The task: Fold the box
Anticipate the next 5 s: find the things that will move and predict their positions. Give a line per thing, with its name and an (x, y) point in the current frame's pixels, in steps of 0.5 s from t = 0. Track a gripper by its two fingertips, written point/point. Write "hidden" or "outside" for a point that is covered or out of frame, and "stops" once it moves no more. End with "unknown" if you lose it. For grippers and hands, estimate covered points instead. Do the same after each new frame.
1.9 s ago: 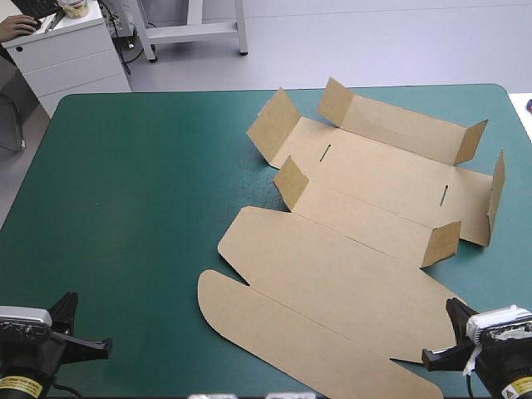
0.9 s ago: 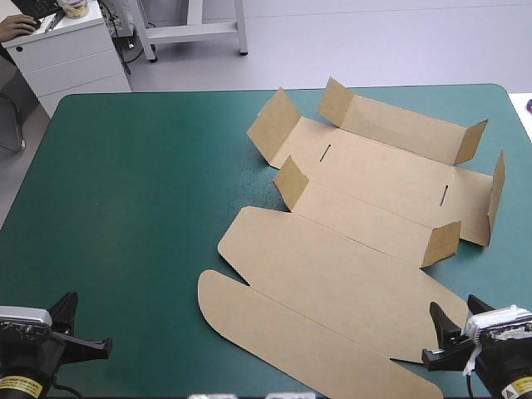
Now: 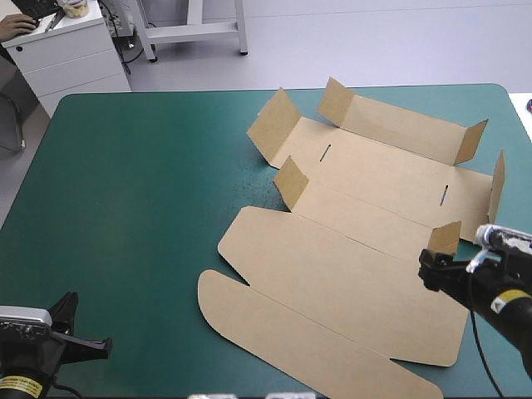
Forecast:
brown cardboard box: (355, 237) (355, 237) (355, 237) (348, 237) (318, 238) (300, 258) (292, 273) stops
left gripper: (70, 293)/(76, 294) (70, 293)/(76, 294) (70, 293)/(76, 294) (70, 293)/(76, 294) (70, 293)/(76, 294) (70, 293)/(76, 294) (70, 293)/(77, 294) (66, 293)/(81, 294) (58, 293)/(88, 295) (51, 293)/(94, 295) (49, 275)/(93, 277)
right gripper: (425, 252)/(474, 254) (423, 231)/(464, 242) (431, 240)/(461, 253) (421, 239)/(426, 240) (370, 200)/(374, 199) (326, 187)/(328, 184) (301, 193)/(301, 188) (306, 187)/(312, 184) (328, 175)/(347, 176) (351, 163)/(382, 167) (392, 208)/(431, 208)

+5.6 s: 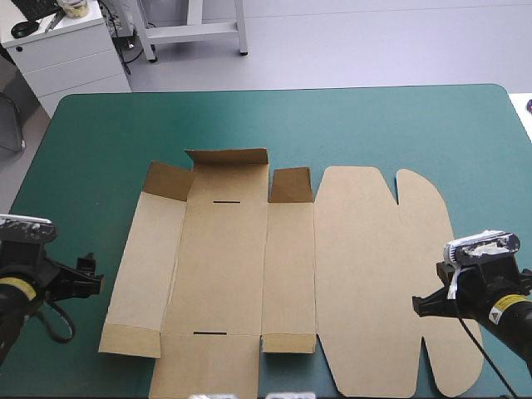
brown cardboard box: (289, 272) (289, 272) (289, 272) (292, 271) (285, 266) (271, 258) (258, 250) (266, 243) (278, 245) (278, 256) (278, 266)
left gripper: (48, 254)/(91, 254) (75, 241)/(112, 238) (114, 270)/(132, 269) (145, 284)/(155, 281) (150, 274)/(157, 272) (140, 252)/(145, 250) (129, 230)/(134, 229) (158, 197)/(162, 198) (194, 178)/(197, 181) (209, 183)/(211, 187) (225, 187)/(225, 193)
right gripper: (441, 266)/(490, 262) (435, 293)/(482, 287) (435, 294)/(482, 288) (435, 294)/(482, 288) (435, 295)/(482, 289) (435, 297)/(482, 291) (435, 299)/(482, 292) (436, 303)/(482, 295) (437, 307)/(482, 297) stops

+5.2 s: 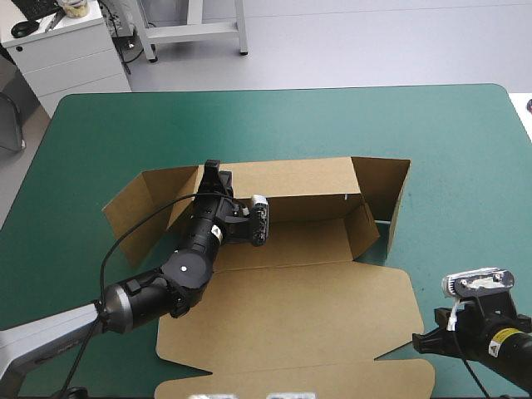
right gripper: (437, 310)/(484, 301) (431, 275)/(464, 272) (423, 239)/(443, 240) (401, 195)/(413, 195) (384, 166)/(390, 166) (388, 198)/(393, 200) (374, 221)/(378, 225) (355, 242)/(357, 248) (334, 240)/(339, 244) (340, 224)/(368, 213) (343, 217)/(350, 214)

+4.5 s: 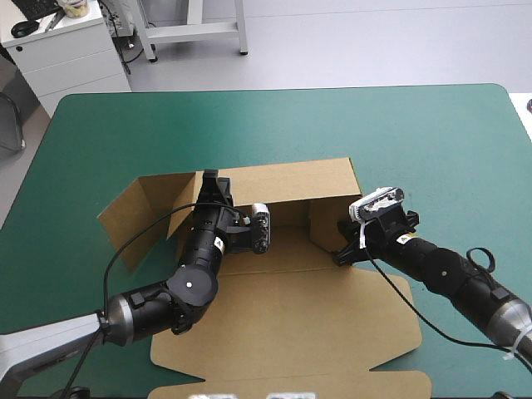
brown cardboard box: (272, 275) (273, 278) (274, 277) (287, 264) (290, 260) (287, 260) (283, 261) (277, 263) (286, 266) (296, 270) (300, 271)
left gripper: (229, 195)/(229, 200) (237, 196)/(237, 202) (240, 167)/(243, 223) (261, 194)/(258, 245) (234, 215)/(235, 222) (120, 138)/(125, 142) (92, 164)/(97, 171) (101, 196)/(105, 202) (101, 194)/(105, 200) stops
right gripper: (340, 224)/(368, 212) (343, 217)/(350, 214) (343, 216)/(349, 212) (351, 194)/(357, 191) (350, 188)/(356, 186) (349, 190)/(355, 188) (347, 188)/(353, 185) (351, 183)/(356, 182) (354, 187)/(360, 185) (358, 190)/(363, 189) (356, 193)/(368, 191)

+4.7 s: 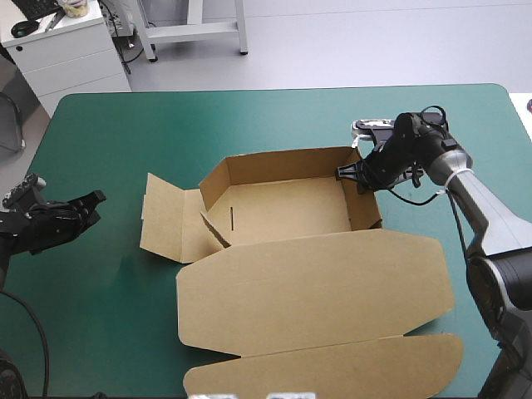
brown cardboard box: (300, 271) (300, 271) (300, 272) (300, 272) (294, 256) (295, 242) (298, 241) (277, 244) (277, 243) (304, 244) (313, 240)
left gripper: (100, 191)/(105, 198) (99, 191)/(104, 197) (99, 190)/(104, 197) (99, 190)/(104, 196) (101, 195)/(105, 201) (104, 201)/(107, 208) (88, 208)/(91, 214) (124, 220)/(127, 226) (157, 216)/(158, 222) (190, 197)/(191, 203) (207, 186)/(208, 192)
right gripper: (359, 191)/(365, 190) (354, 194)/(370, 192) (349, 197)/(375, 193) (344, 200)/(381, 195) (358, 180)/(376, 177) (377, 159)/(383, 158) (396, 155)/(403, 152) (372, 158)/(378, 156) (362, 164)/(369, 162) (366, 161)/(373, 160) (368, 158)/(375, 156)

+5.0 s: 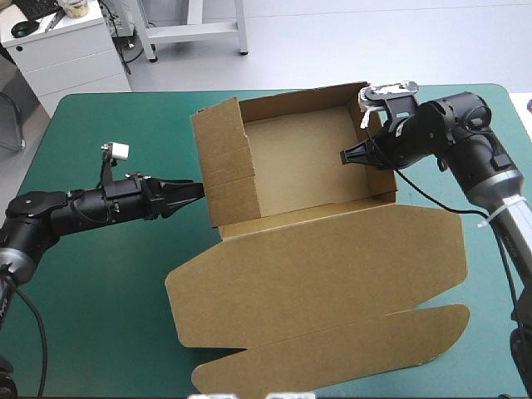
brown cardboard box: (313, 240) (314, 239) (304, 243) (294, 239) (287, 236) (282, 232) (284, 249) (284, 267) (289, 270) (293, 268) (297, 266)
left gripper: (208, 185)/(209, 191) (215, 173)/(215, 180) (219, 178)/(219, 185) (217, 166)/(217, 174) (216, 156)/(217, 164) (188, 155)/(195, 155) (199, 163)/(206, 163) (211, 178)/(218, 178) (215, 184)/(224, 185) (208, 182)/(230, 186) (201, 180)/(237, 187)
right gripper: (368, 158)/(375, 156) (369, 155)/(376, 154) (351, 154)/(358, 152) (344, 152)/(351, 151) (340, 151)/(346, 150) (344, 151)/(351, 150) (356, 165)/(362, 165) (349, 188)/(356, 188) (348, 191)/(357, 191) (340, 182)/(364, 180) (332, 172)/(371, 168)

